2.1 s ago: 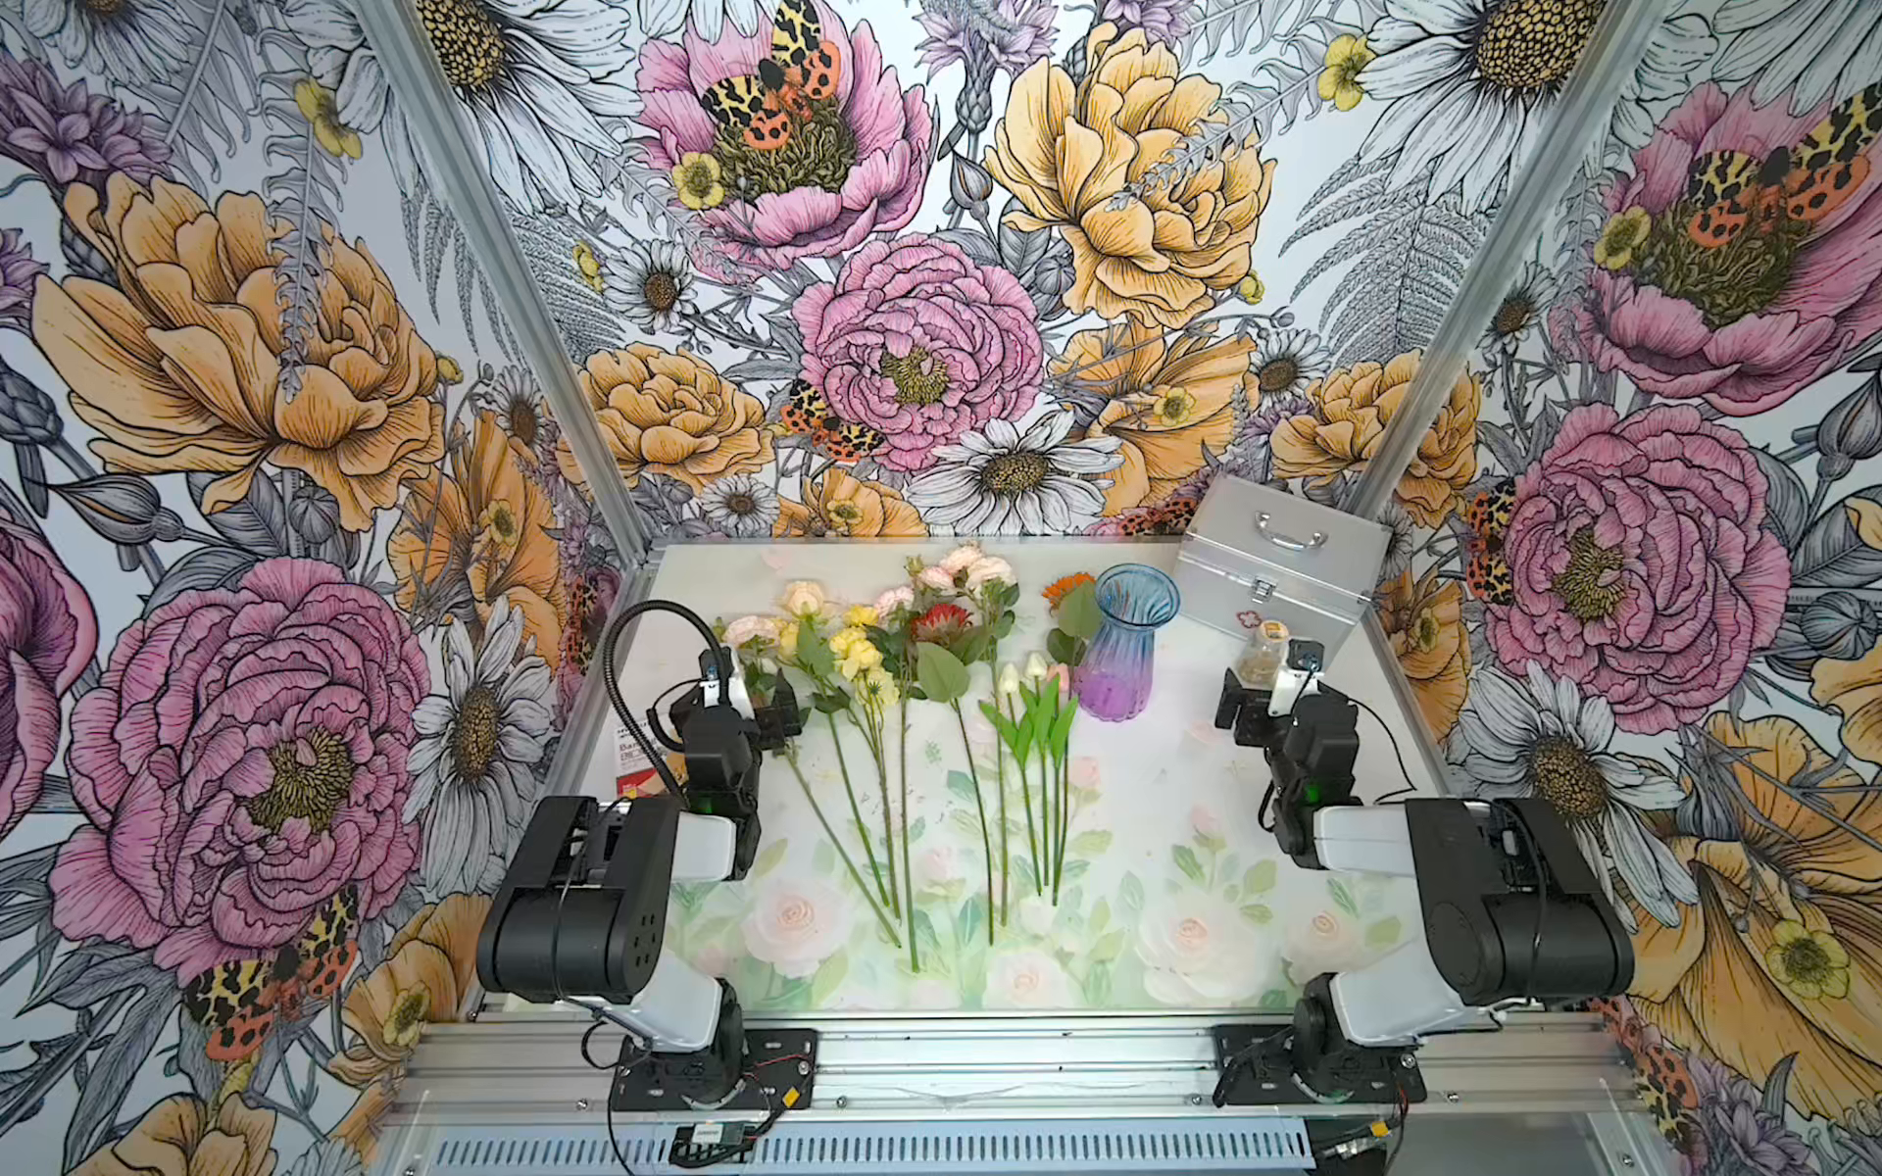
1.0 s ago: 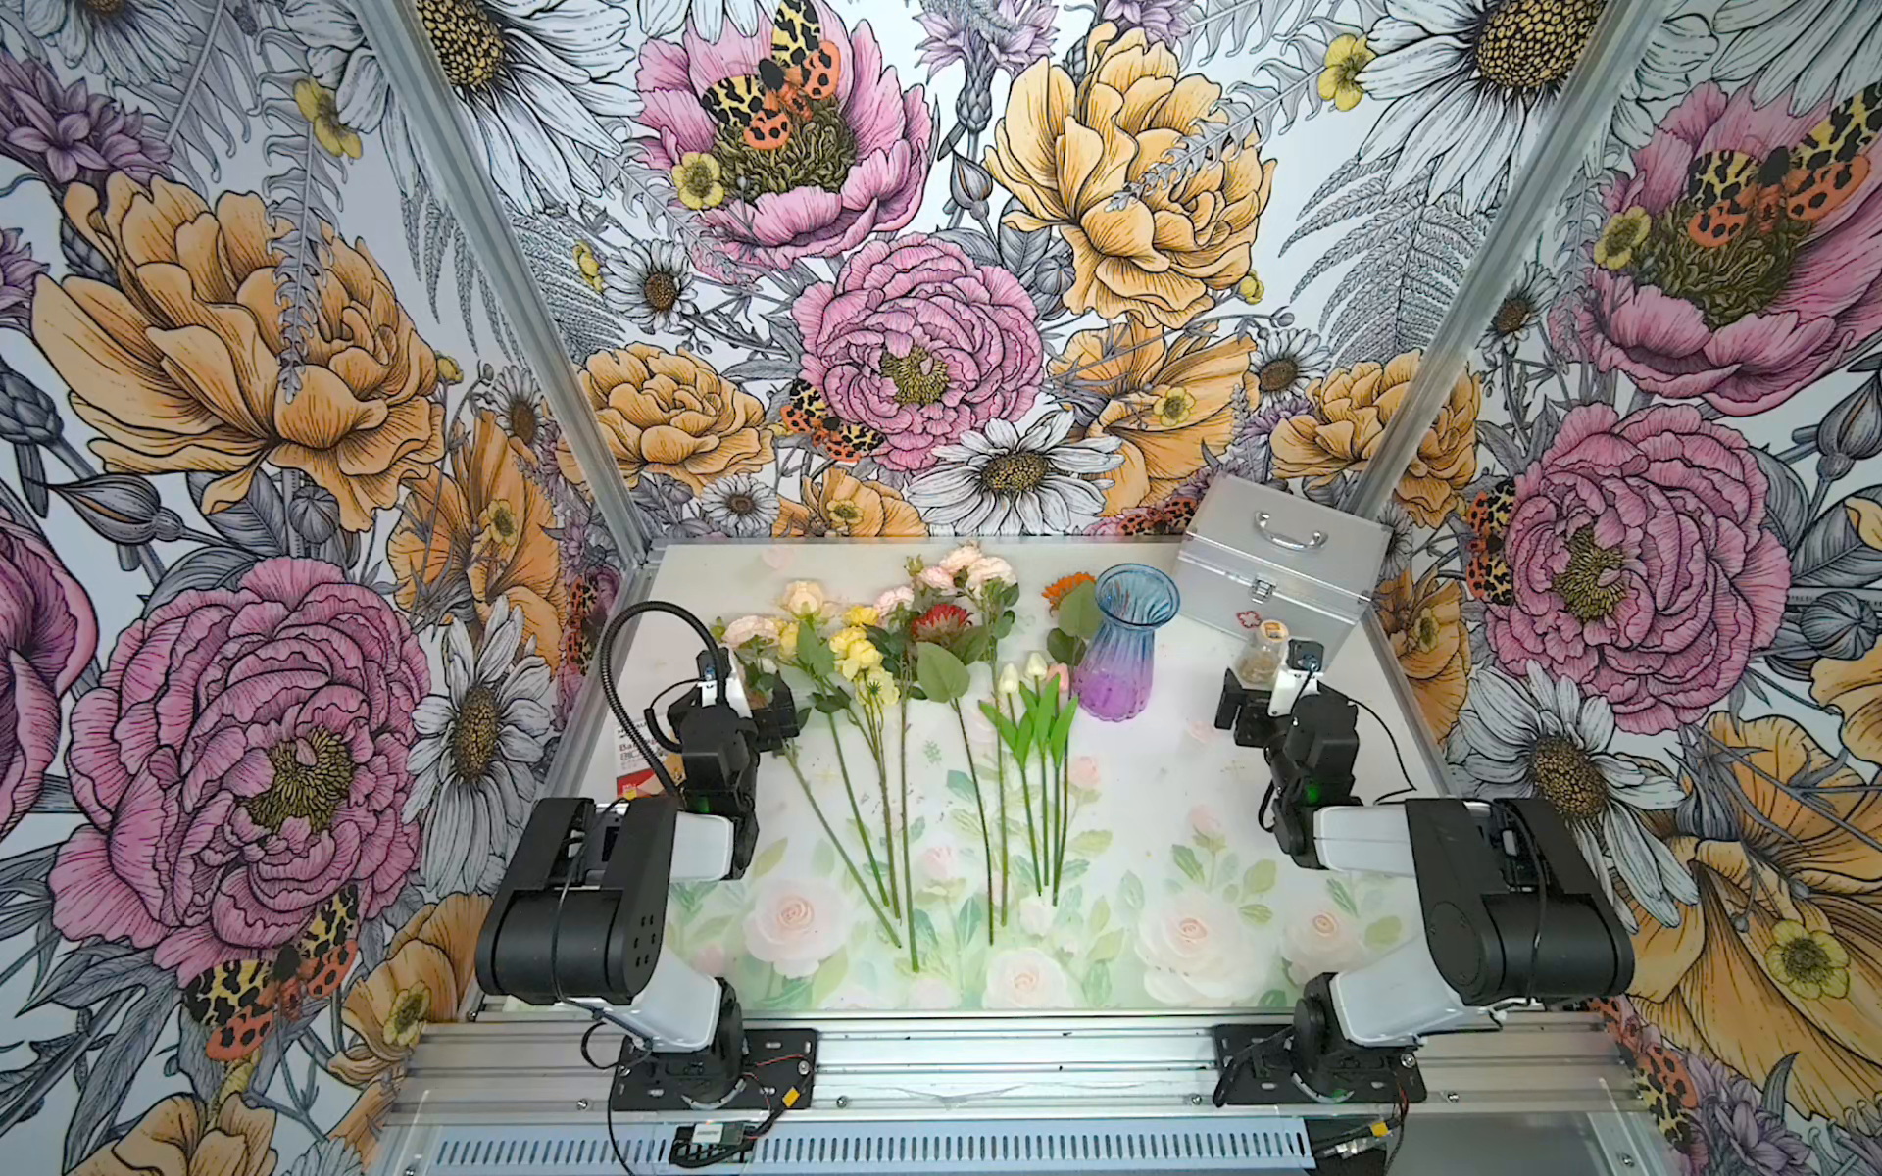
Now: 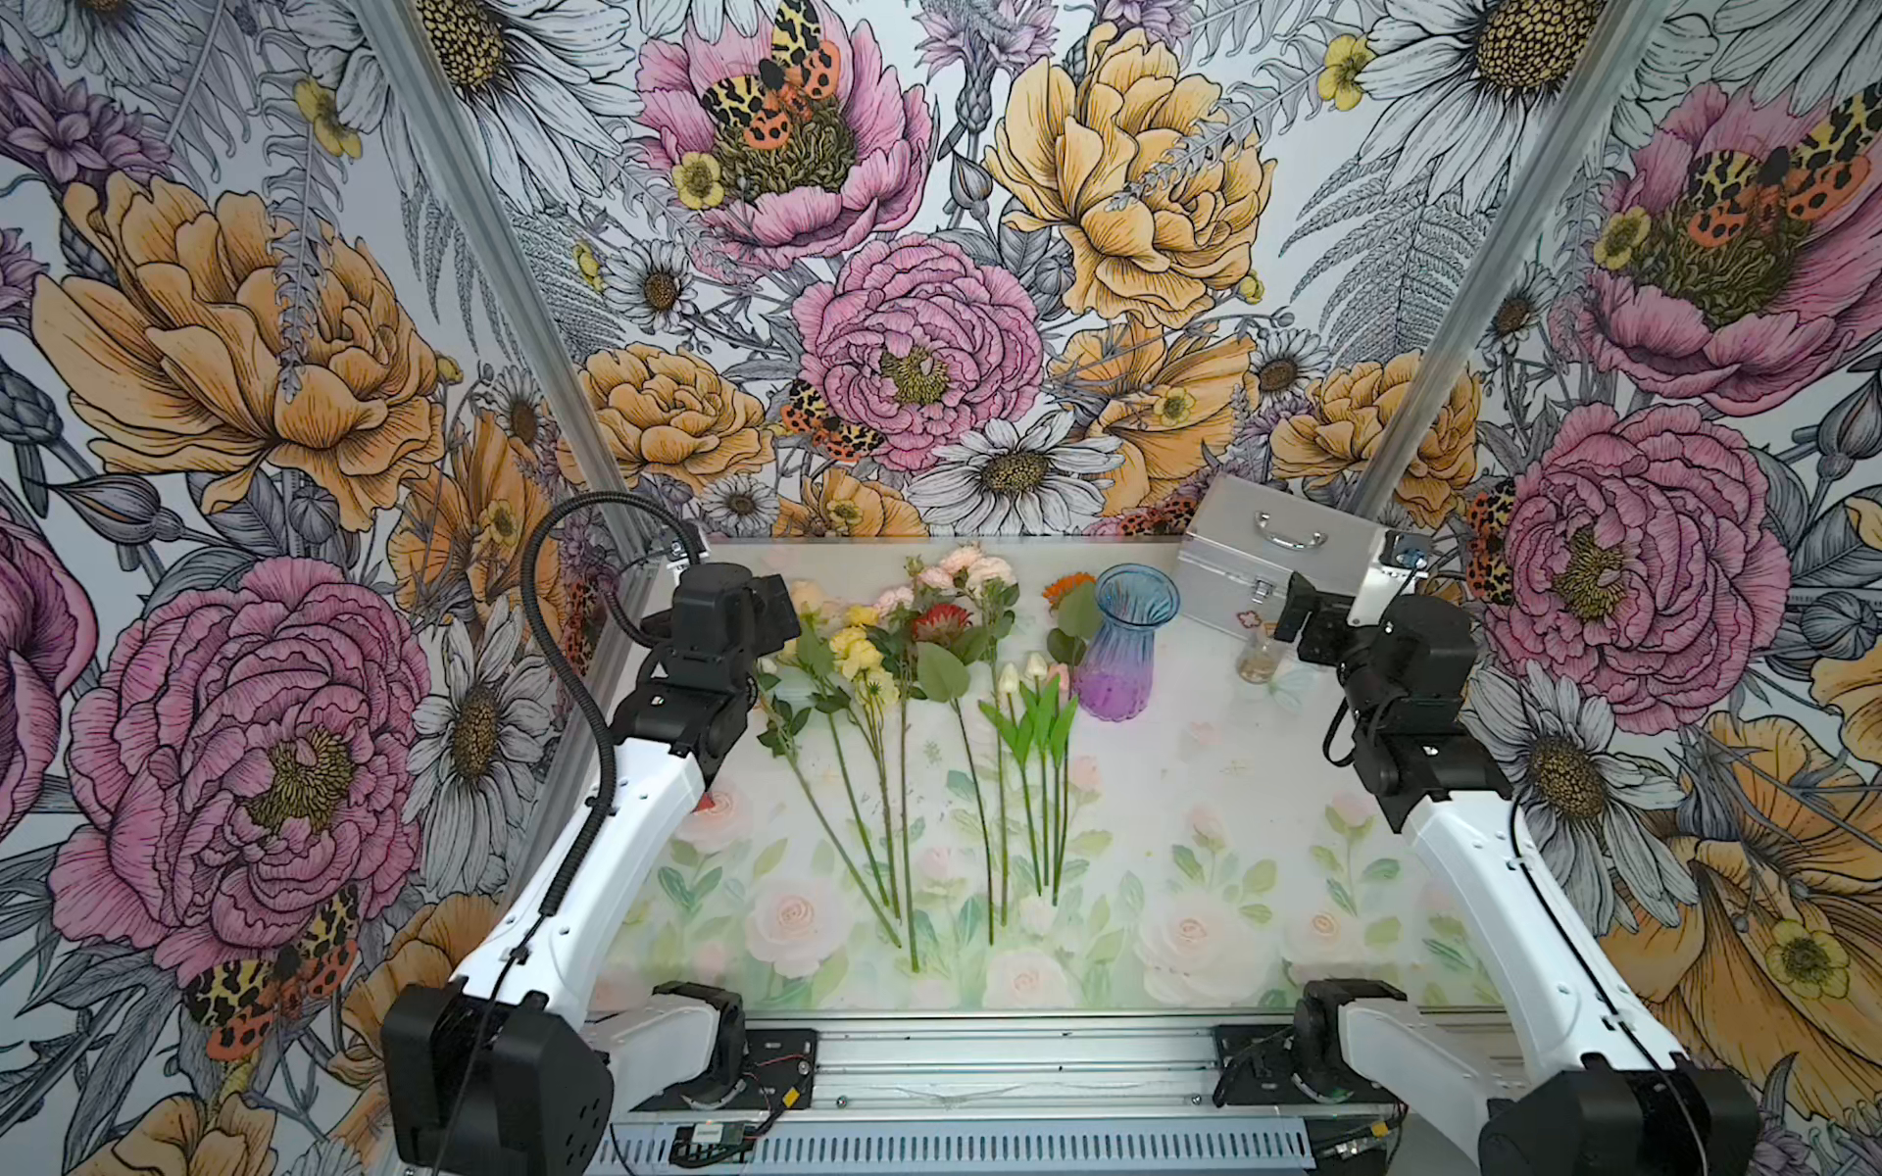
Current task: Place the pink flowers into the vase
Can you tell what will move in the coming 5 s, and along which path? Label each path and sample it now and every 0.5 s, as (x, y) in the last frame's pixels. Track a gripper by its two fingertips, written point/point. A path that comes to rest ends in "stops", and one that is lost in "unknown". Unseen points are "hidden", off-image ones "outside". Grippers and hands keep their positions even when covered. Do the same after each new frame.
pale peach-pink rose stem: (788, 741) (788, 741) (788, 741) (789, 741) (789, 740) (774, 733) (796, 585) (857, 452) (926, 433) (962, 456) (960, 461)
robot's left gripper: (683, 612)/(767, 585) (732, 671)/(805, 642) (744, 705)/(797, 679) (760, 729)/(797, 714) (780, 729)/(788, 726) (763, 710)/(766, 709) (758, 535)/(761, 534) (875, 460)/(877, 460) (945, 439)/(947, 439) (980, 470)/(982, 471) (972, 469)/(973, 470)
robot's right gripper: (1294, 577)/(1384, 592) (1213, 533)/(1292, 523) (1082, 572)/(1141, 543) (1049, 584)/(1106, 552) (1039, 588)/(1099, 554) (1026, 590)/(1086, 559) (990, 568)/(1039, 541) (964, 543)/(984, 521) (944, 540)/(959, 521) (945, 521)/(961, 508) (965, 517)/(983, 504)

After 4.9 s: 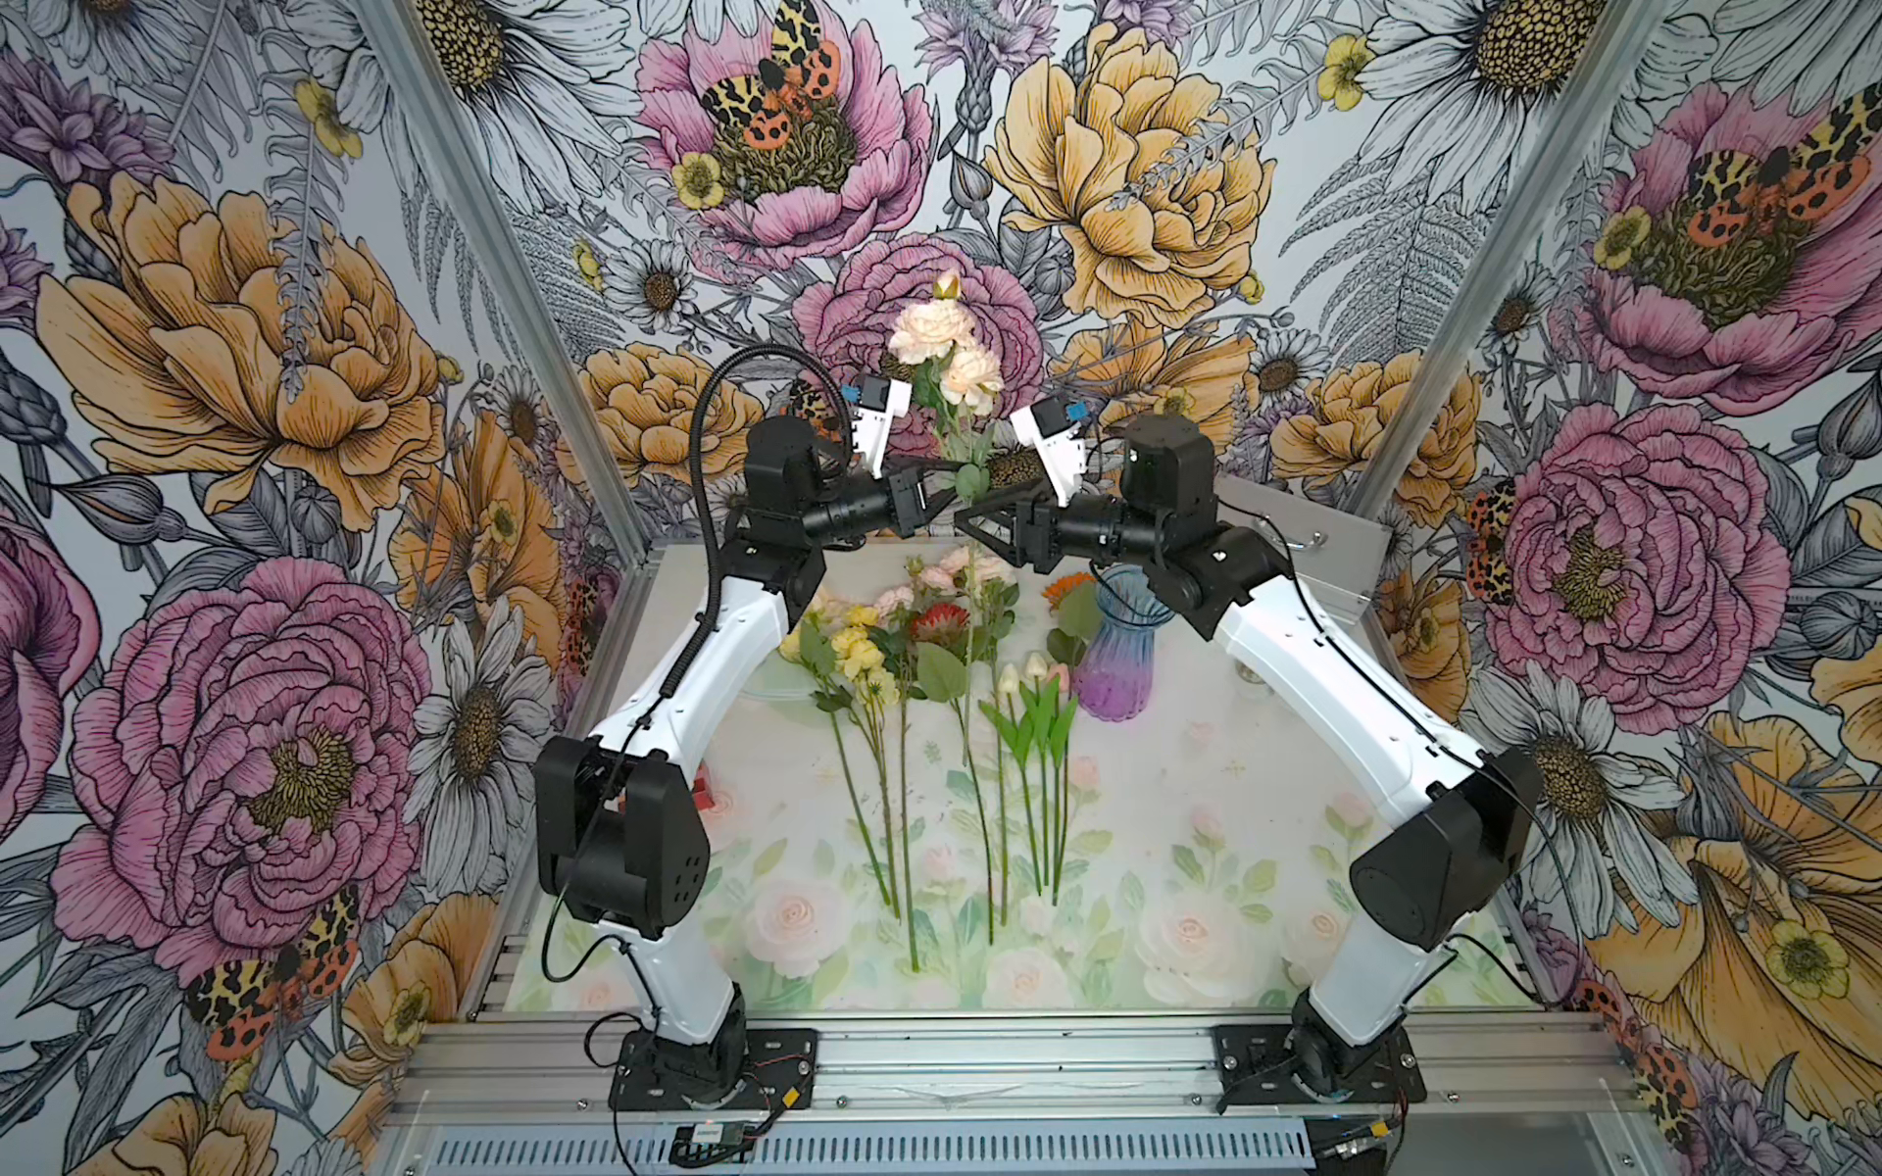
pale peach-pink rose stem: (962, 462) (953, 456) (953, 456) (956, 456) (960, 454) (1010, 424) (1154, 296) (1217, 270) (1154, 417) (1133, 477) (1132, 484)
robot's left gripper: (975, 471)/(976, 471) (966, 464)/(967, 465) (967, 464)/(968, 465) (969, 467)/(971, 468) (966, 470)/(969, 471) (900, 469)/(944, 479) (854, 509)/(904, 506) (837, 527)/(892, 514) (808, 566)/(870, 543) (816, 598)/(878, 573) (821, 630)/(884, 604)
robot's right gripper: (959, 516)/(976, 504) (975, 509)/(993, 499) (954, 519)/(972, 509) (949, 514)/(957, 510) (950, 513)/(954, 511) (1014, 468)/(1018, 467) (1147, 365)/(1152, 363) (1200, 351)/(1206, 349) (1141, 478)/(1146, 478) (1126, 526)/(1131, 525) (1123, 529)/(1128, 528)

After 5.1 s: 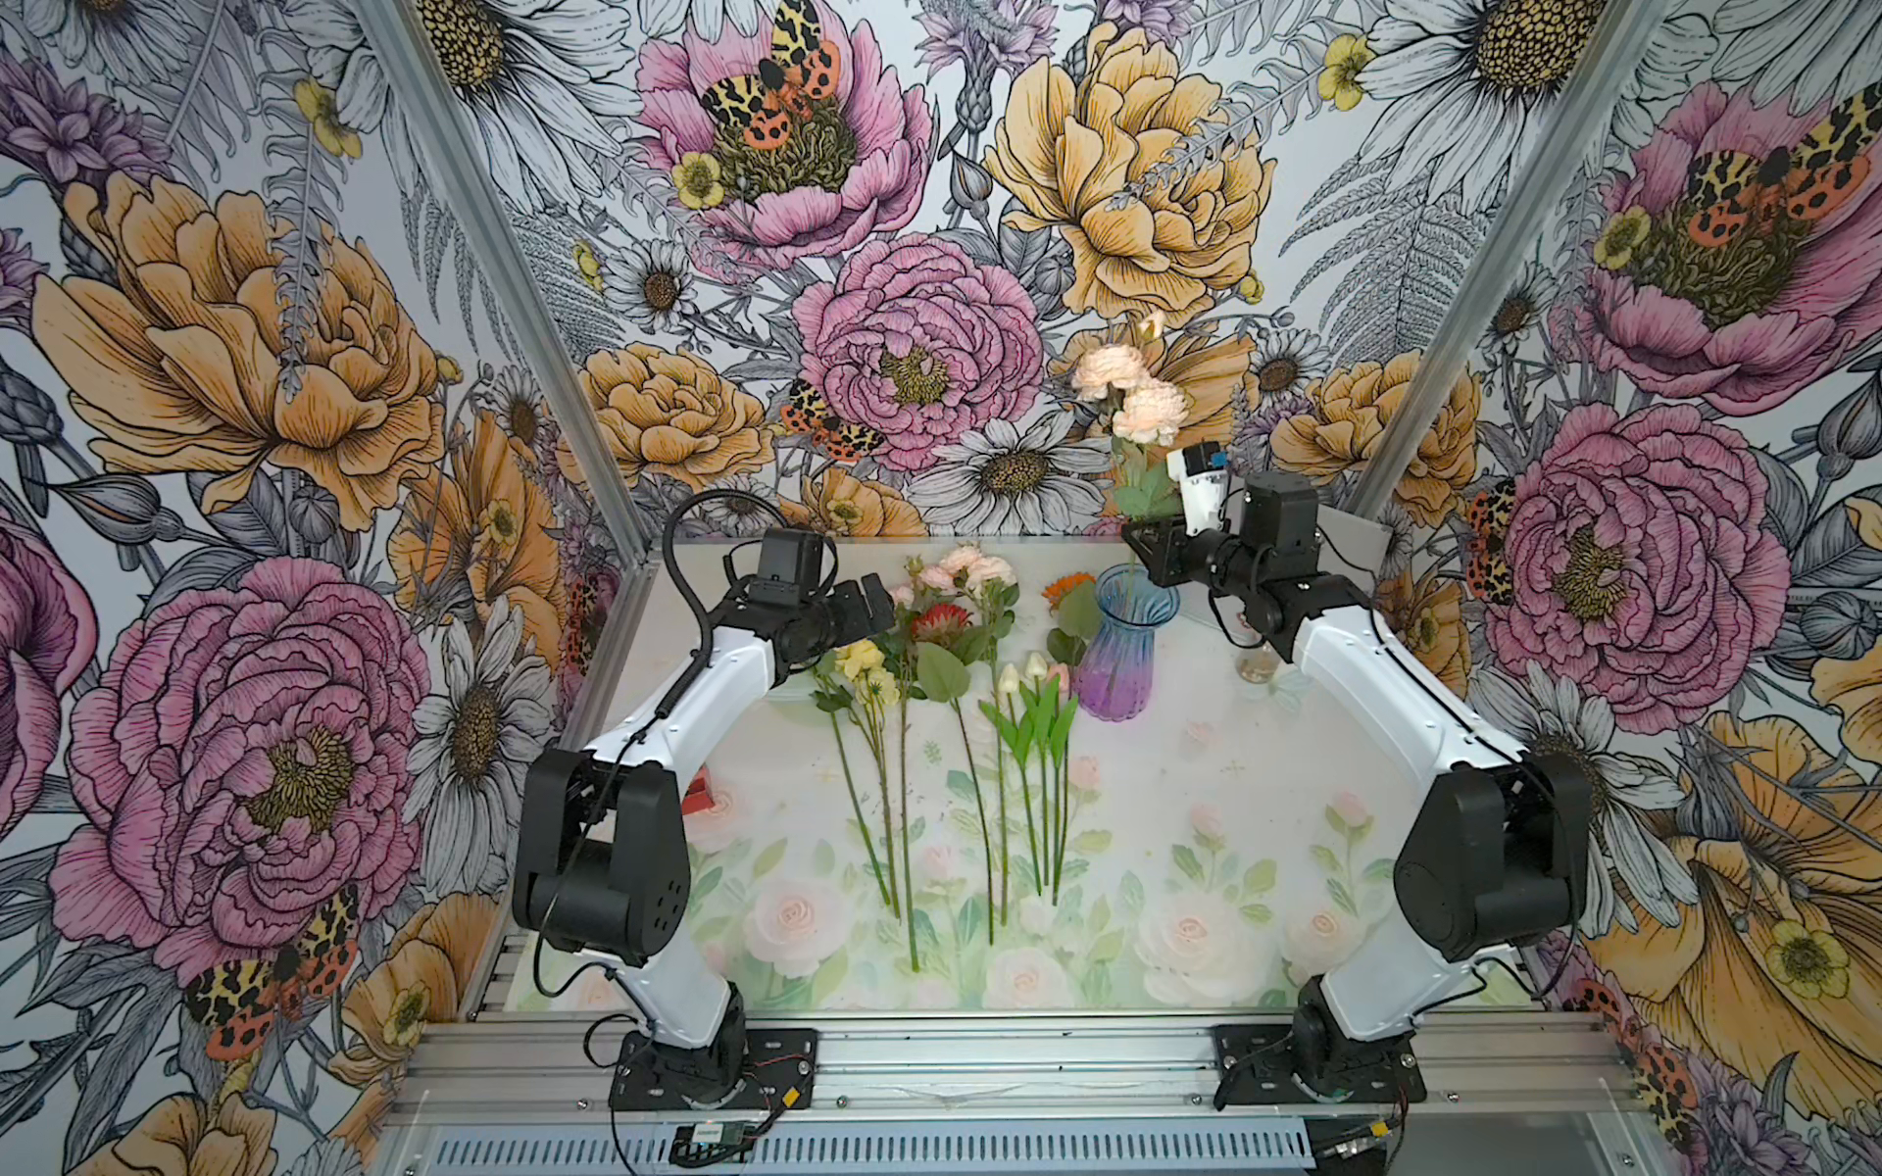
robot's left gripper: (829, 628)/(892, 604) (837, 629)/(900, 606) (876, 636)/(916, 627) (897, 655)/(921, 650) (906, 680)/(926, 677) (918, 710)/(938, 708) (906, 721)/(927, 720) (901, 708)/(921, 707) (893, 715)/(913, 715) (893, 721)/(908, 721) (892, 717)/(895, 717)
robot's right gripper: (1122, 530)/(1130, 529) (1103, 550)/(1140, 546) (1134, 545)/(1182, 539) (1168, 559)/(1225, 553) (1177, 569)/(1235, 564) (1181, 583)/(1239, 580) (1180, 583)/(1239, 580) (1180, 583)/(1239, 580) (1179, 584)/(1237, 580) (1132, 608)/(1180, 591) (1107, 609)/(1155, 585)

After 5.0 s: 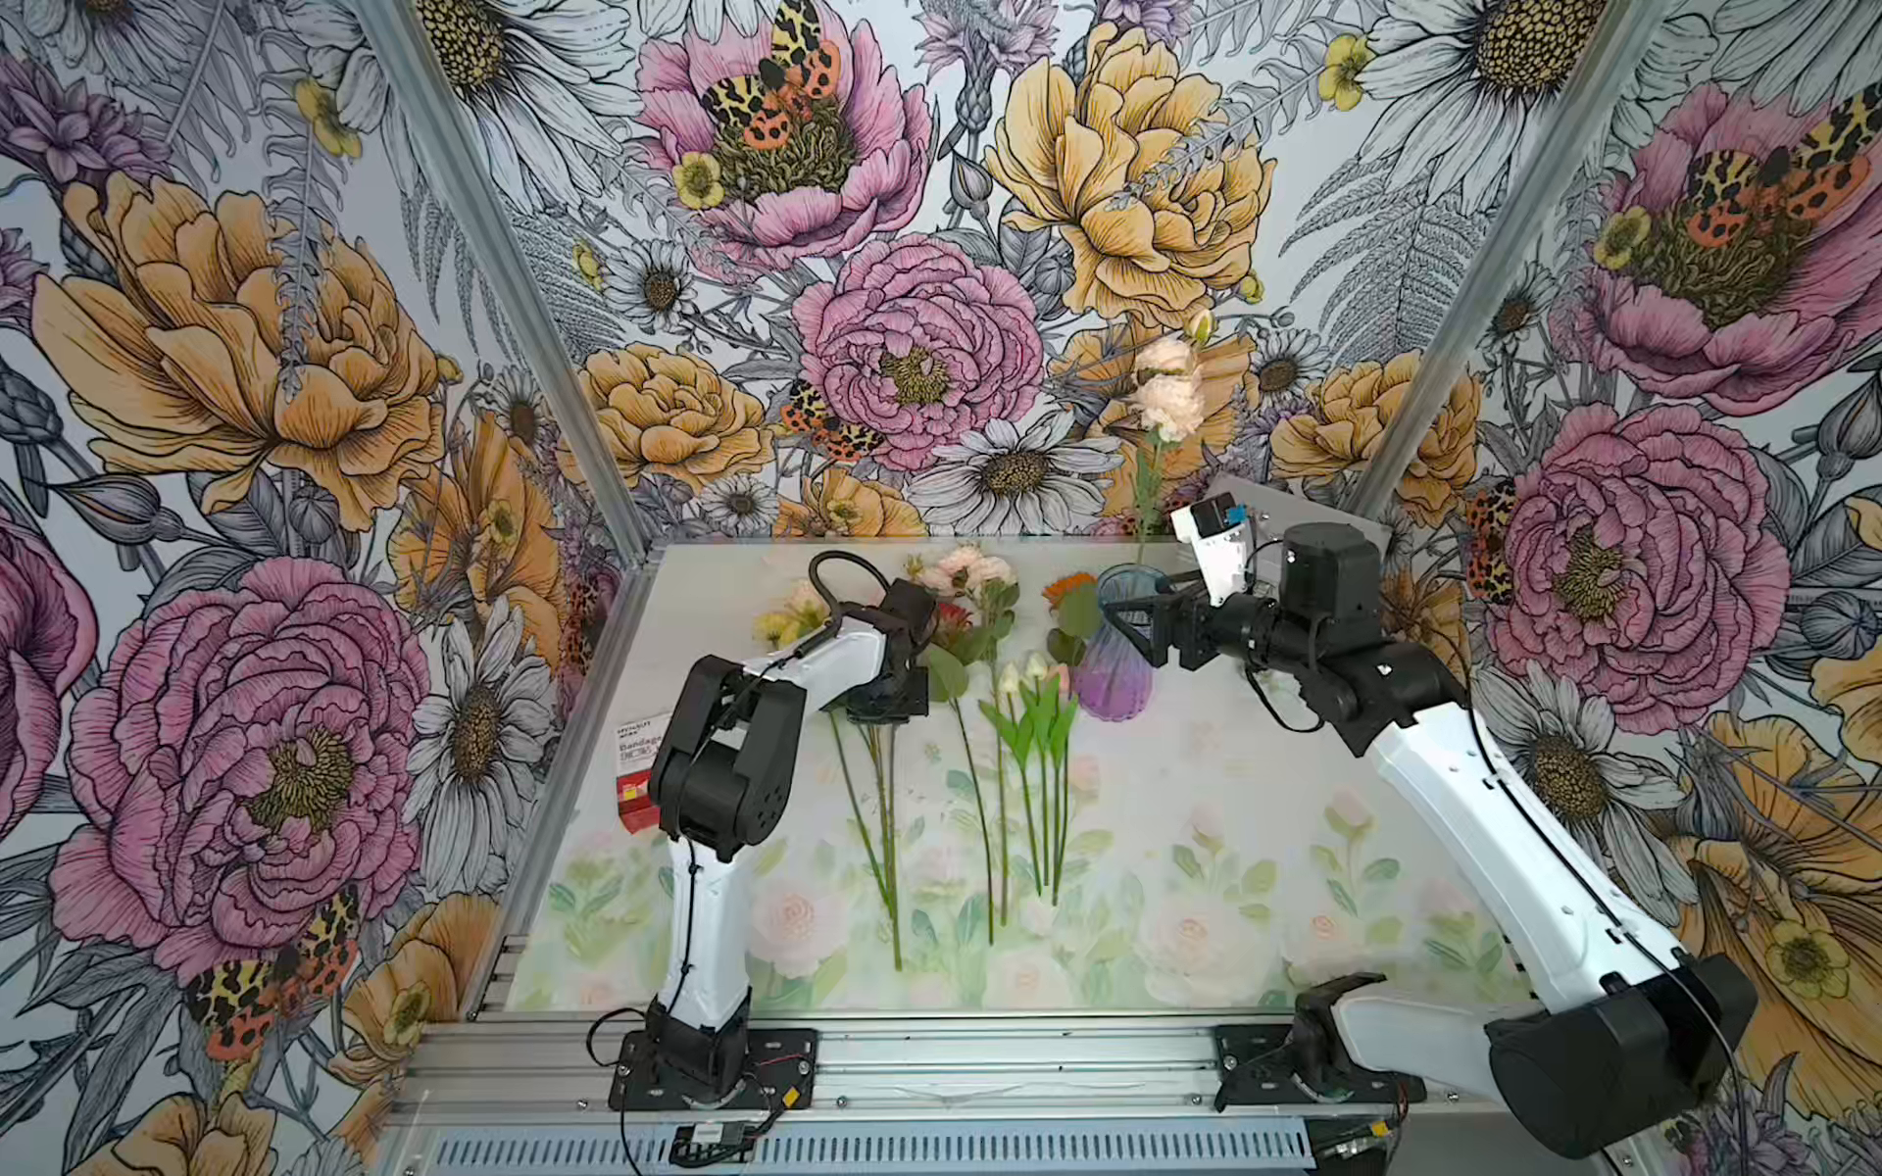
pink rose stem: (888, 726) (871, 609) (867, 517) (884, 506) (897, 497) (897, 500) (896, 500) (910, 484) (1002, 402) (1157, 240) (1266, 196)
robot's left gripper: (893, 718)/(896, 717) (868, 629)/(873, 629) (869, 563)/(874, 562) (886, 559)/(891, 559) (902, 575)/(906, 575) (903, 576)/(907, 577) (903, 579)/(907, 579) (870, 570)/(938, 585) (821, 574)/(895, 585) (818, 615)/(890, 617) (829, 625)/(899, 625)
robot's right gripper: (1108, 609)/(1155, 586) (1092, 595)/(1137, 571) (1036, 535)/(1080, 515) (953, 509)/(989, 489) (914, 509)/(942, 487) (886, 517)/(909, 496) (882, 510)/(884, 509) (882, 509)/(883, 508) (986, 422)/(988, 421) (1130, 279)/(1134, 277) (1230, 239)/(1234, 237)

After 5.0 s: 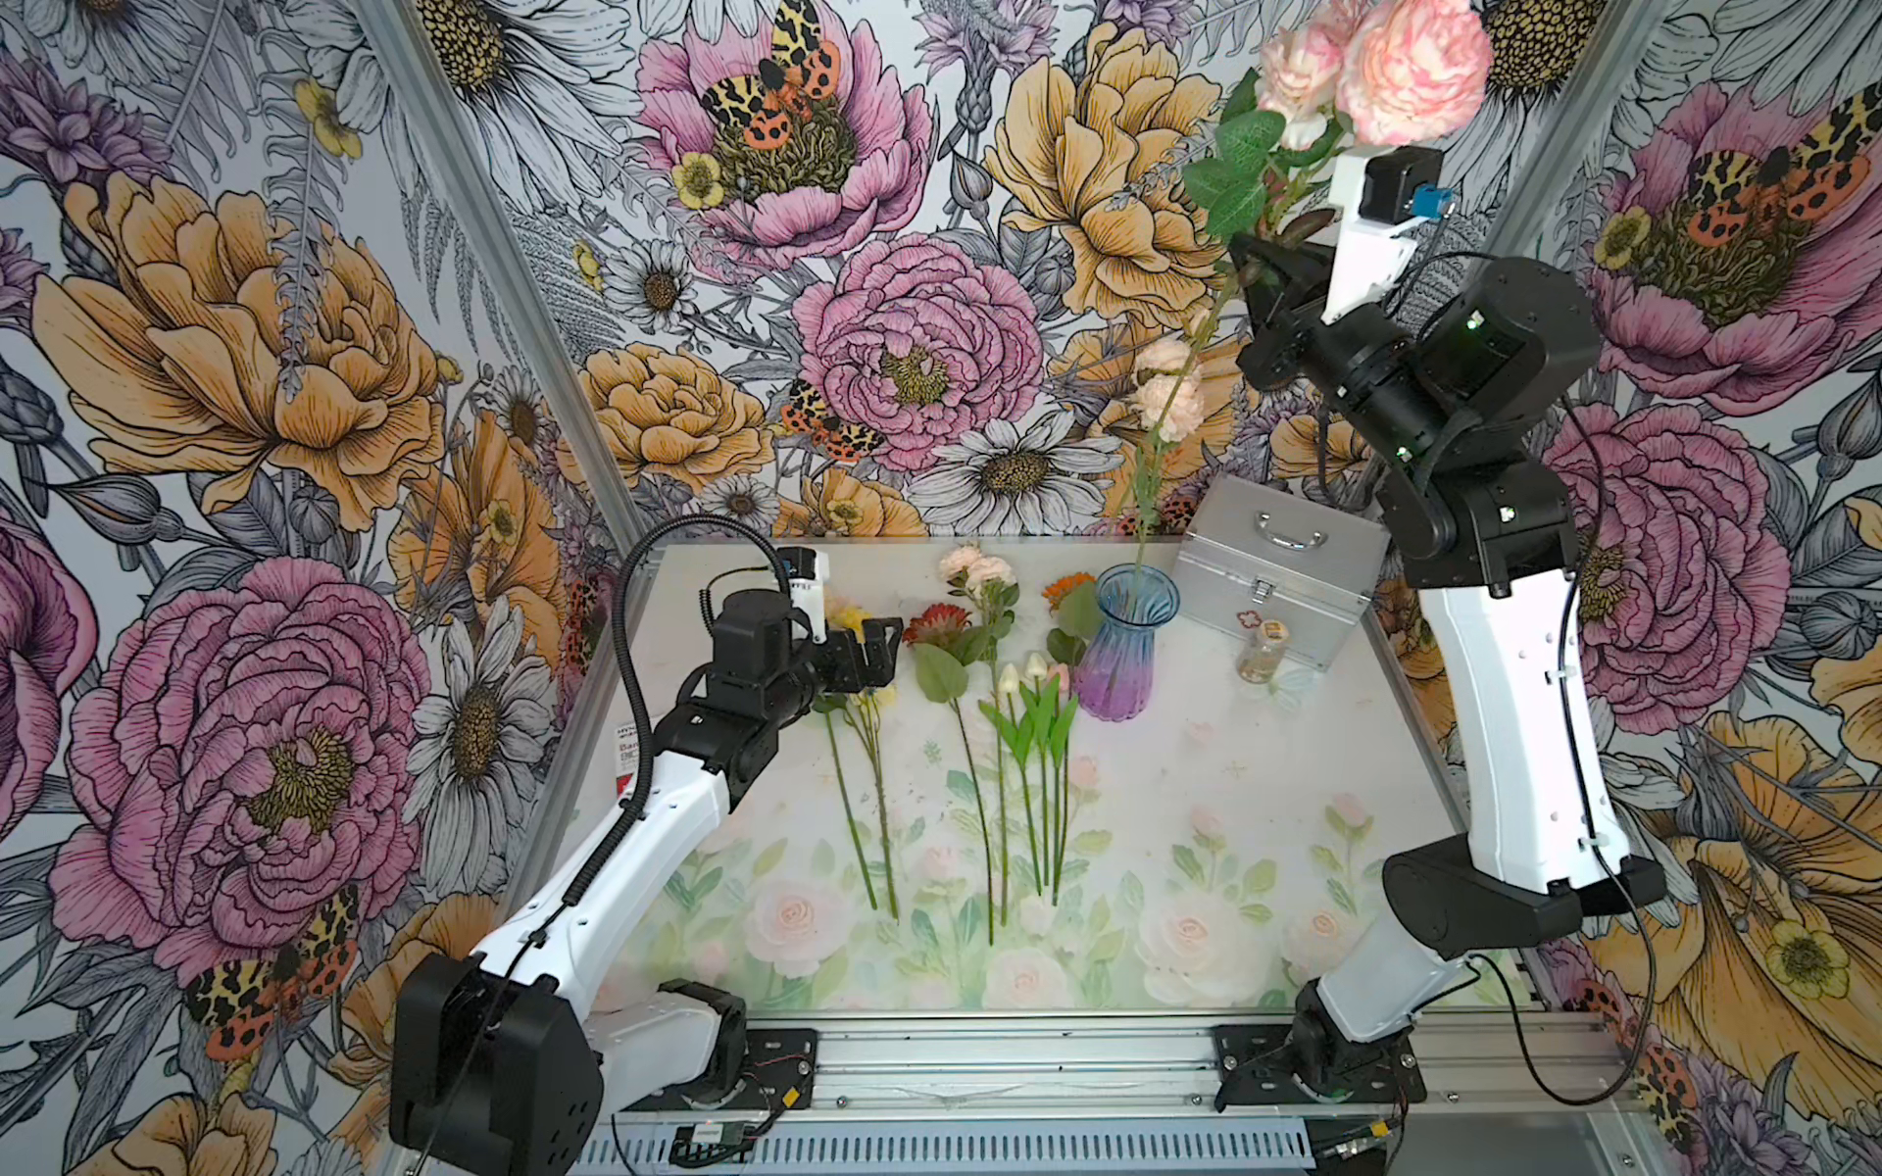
pink rose stem: (1273, 194) (1253, 251) (1180, 371) (1153, 416) (1143, 429) (1128, 429) (1092, 443) stops
robot's left gripper: (831, 625)/(901, 625) (851, 615)/(920, 616) (859, 617)/(928, 619) (865, 622)/(933, 624) (869, 627)/(937, 629) (874, 630)/(942, 632) (881, 629)/(948, 633) (921, 616)/(978, 618) (962, 624)/(992, 624) (987, 640)/(1008, 639) (985, 663)/(1005, 661)
robot's right gripper: (1234, 239)/(1238, 238) (1233, 304)/(1237, 303) (1158, 409)/(1161, 408) (1131, 448)/(1134, 446) (1126, 456)/(1129, 454) (1116, 461)/(1134, 455) (1111, 466)/(1139, 456) (1124, 461)/(1170, 440) (1143, 504)/(1193, 481) (1156, 524)/(1208, 502) (1161, 529)/(1213, 508)

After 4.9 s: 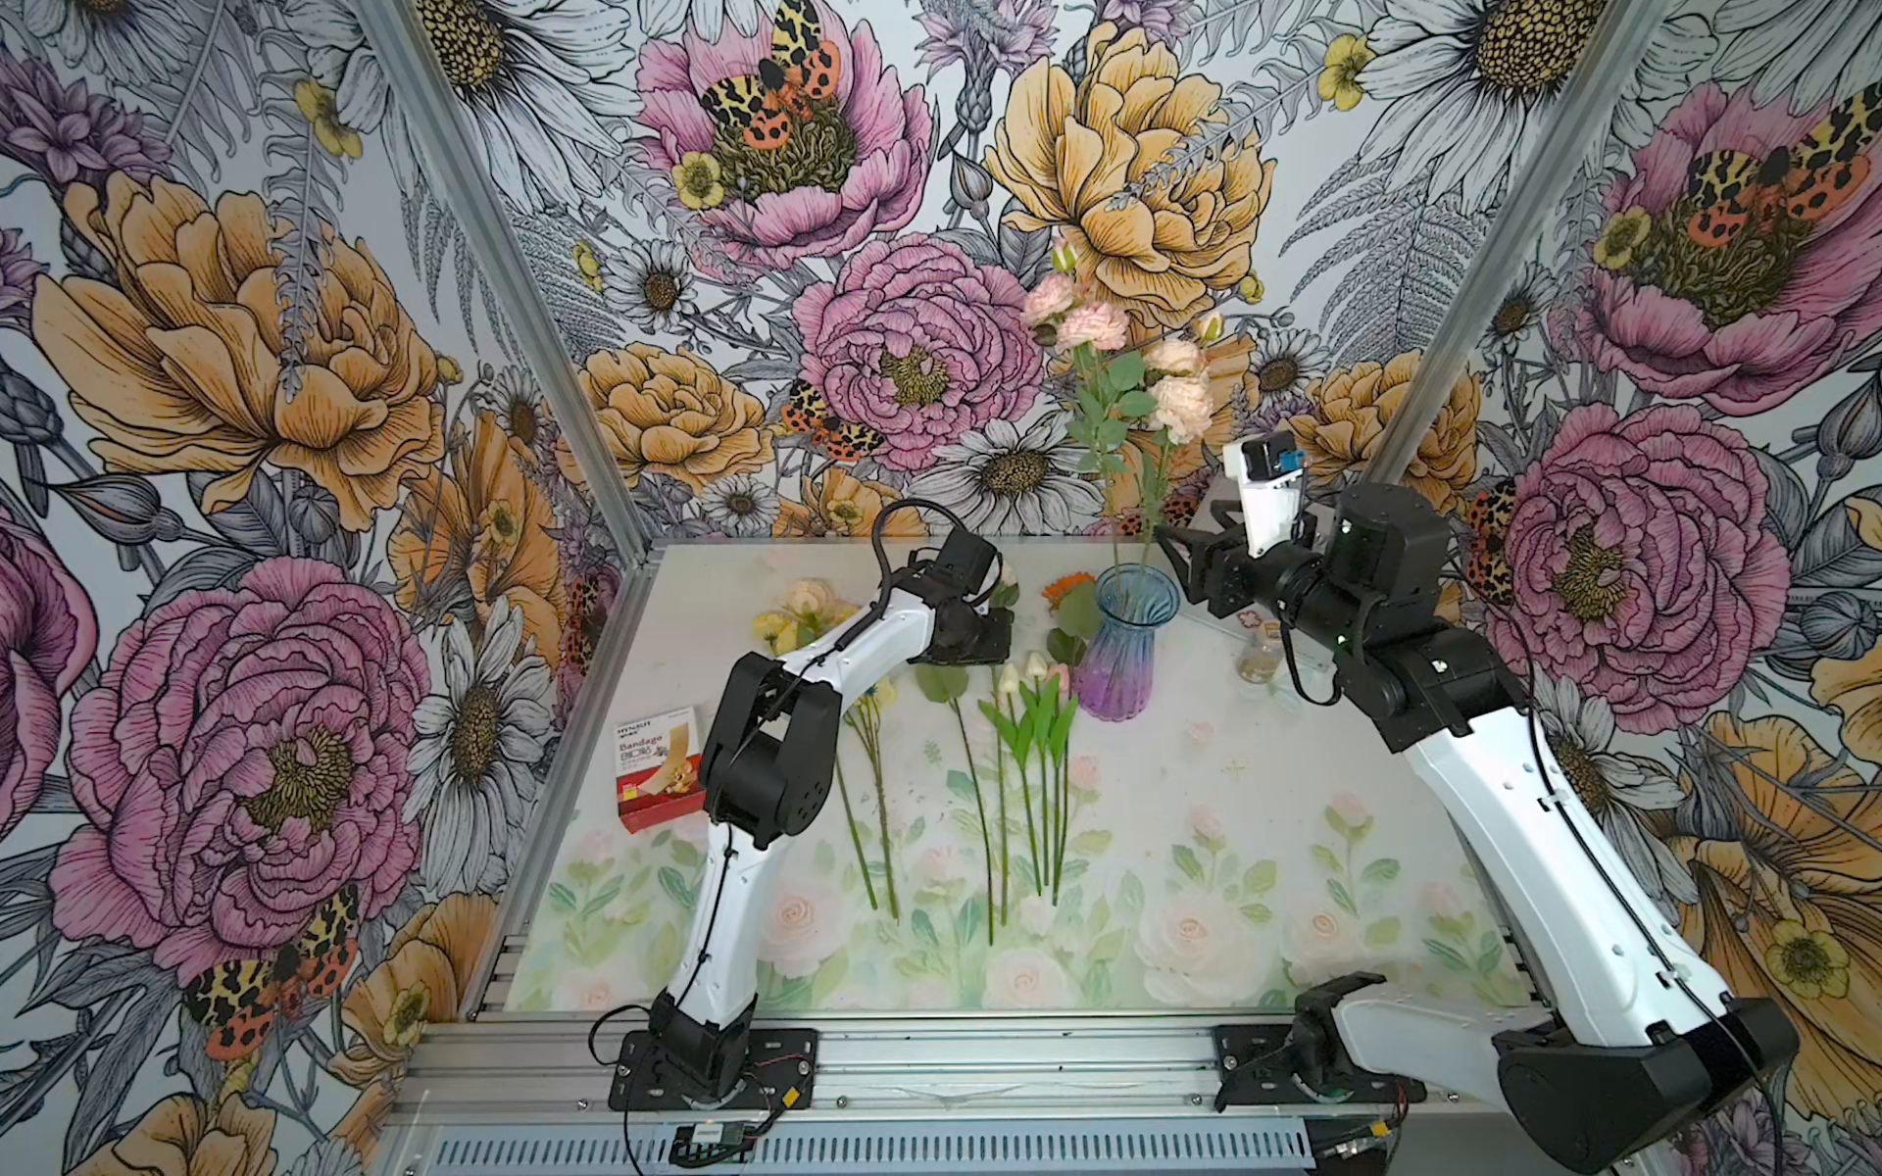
light pink rose stem: (991, 694) (991, 694) (991, 694) (991, 694) (991, 694) (985, 691) (977, 602) (952, 513) (933, 505) (920, 503) (907, 501)
robot's left gripper: (988, 653)/(1007, 652) (987, 664)/(1007, 663) (983, 665)/(1002, 663) (981, 658)/(996, 656) (983, 664)/(995, 662) (987, 662)/(992, 662) (982, 580)/(986, 578) (954, 533)/(959, 533) (935, 541)/(939, 542) (919, 551)/(924, 553) (917, 551)/(922, 552)
robot's right gripper: (1160, 530)/(1212, 508) (1161, 529)/(1213, 508) (1170, 526)/(1224, 505) (1170, 526)/(1224, 505) (1170, 527)/(1225, 506) (1168, 532)/(1222, 512) (1163, 533)/(1216, 514) (1097, 511)/(1140, 487) (990, 508)/(1022, 483) (925, 519)/(948, 492) (899, 526)/(920, 499)

